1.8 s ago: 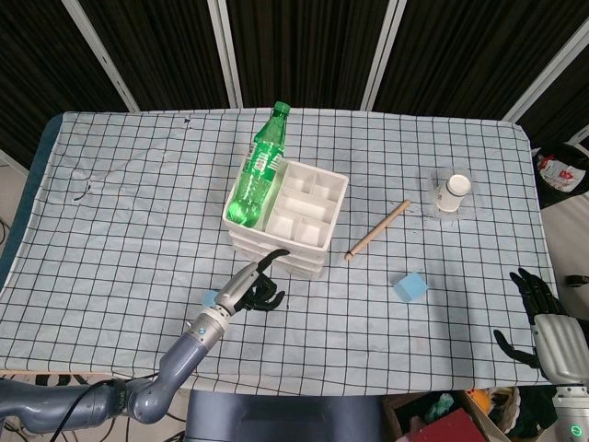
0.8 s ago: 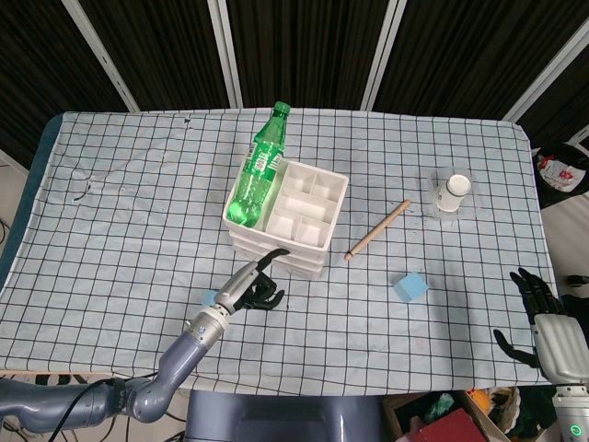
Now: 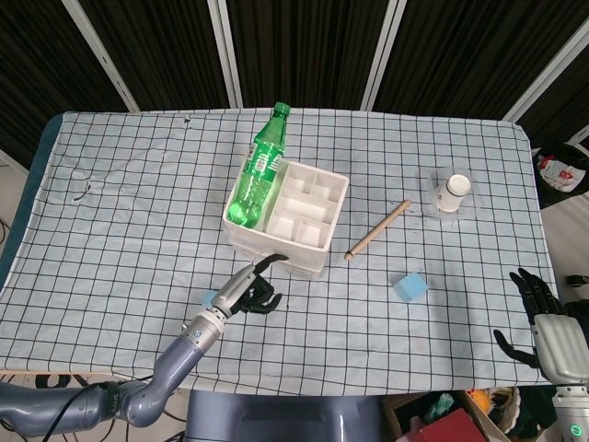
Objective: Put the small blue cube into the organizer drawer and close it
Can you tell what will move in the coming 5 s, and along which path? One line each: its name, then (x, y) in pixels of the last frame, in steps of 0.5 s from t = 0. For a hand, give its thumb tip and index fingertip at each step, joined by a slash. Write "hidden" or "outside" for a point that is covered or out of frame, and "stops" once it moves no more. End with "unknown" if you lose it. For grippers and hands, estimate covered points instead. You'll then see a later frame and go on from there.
clear plastic drawer: (283, 226) (280, 231) (280, 231) (280, 231) (280, 231) (279, 233) (273, 249) (271, 257) stops
left robot hand: (281, 295)/(288, 258) (271, 307)/(282, 271) (252, 310)/(266, 270) (240, 302)/(259, 263) (234, 286)/(253, 248) (236, 283)/(250, 258) (233, 294)/(246, 278) (228, 314)/(248, 262) (190, 303)/(204, 255) (150, 308)/(164, 270) (178, 311)/(191, 277)

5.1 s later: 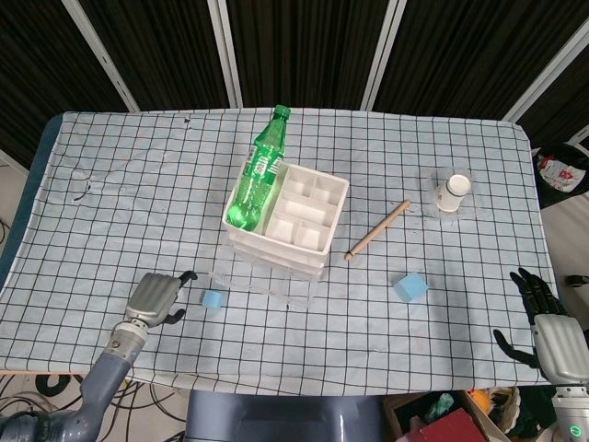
small blue cube: (212, 298) (212, 298) (209, 300) (188, 290) (209, 269) (251, 267) (247, 271) (247, 271) (247, 271) (247, 271) (246, 258)
left robot hand: (183, 311)/(196, 278) (204, 314)/(215, 285) (204, 309)/(212, 292) (181, 299)/(190, 281) (201, 279)/(212, 259) (243, 276)/(254, 257) (245, 287)/(258, 260) (225, 306)/(231, 292) (225, 318)/(227, 311) (244, 317)/(245, 310) (265, 306)/(267, 297)

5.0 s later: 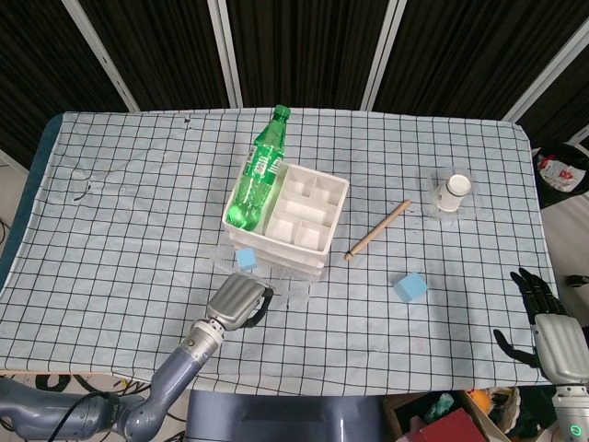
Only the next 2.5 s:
clear plastic drawer: (273, 248) (278, 236) (283, 224) (286, 220) stops
left robot hand: (265, 306)/(267, 297) (283, 299)/(284, 290) (288, 280)/(289, 273) (288, 270)/(289, 262) (264, 273)/(264, 266) (174, 296)/(186, 253)

